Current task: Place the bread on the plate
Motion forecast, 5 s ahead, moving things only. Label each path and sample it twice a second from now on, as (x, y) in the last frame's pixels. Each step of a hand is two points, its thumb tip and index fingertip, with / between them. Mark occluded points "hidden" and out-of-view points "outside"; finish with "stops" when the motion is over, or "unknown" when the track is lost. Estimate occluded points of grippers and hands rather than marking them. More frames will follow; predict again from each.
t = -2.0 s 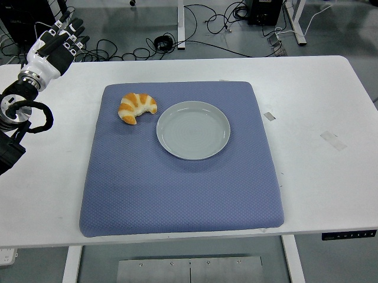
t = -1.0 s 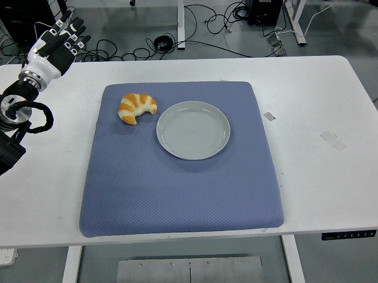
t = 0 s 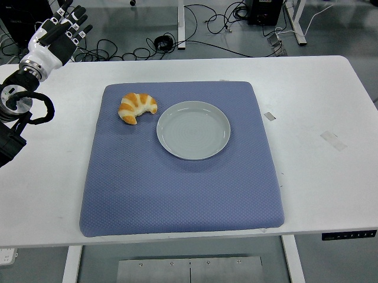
croissant: (137, 107) (137, 107) (137, 107) (137, 107) (137, 107) (137, 107) (137, 107) (136, 106) (135, 100) (153, 100) (171, 115)
black and white robot hand: (84, 9)/(71, 0) (110, 31)/(100, 11) (120, 61)/(120, 28) (119, 86)/(128, 47) (121, 103)/(135, 64) (129, 113)/(140, 76) (136, 114)/(144, 82) (138, 113)/(145, 92) (139, 100)/(145, 87) (158, 100)/(164, 87) (175, 115)/(183, 102)

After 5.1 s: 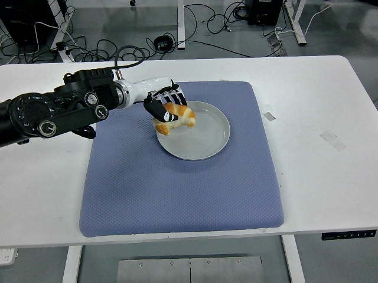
croissant: (174, 117) (187, 122) (188, 124) (190, 126) (193, 128) stops
black and white robot hand: (178, 117)/(186, 105) (191, 123)/(200, 110) (192, 125)/(201, 113) (194, 126)/(203, 114) (196, 128)/(207, 113) (195, 127)/(207, 103) (191, 102)/(199, 57) (160, 40)/(149, 1) (128, 19)/(110, 3) (107, 28)/(85, 14) (110, 21)/(88, 7)

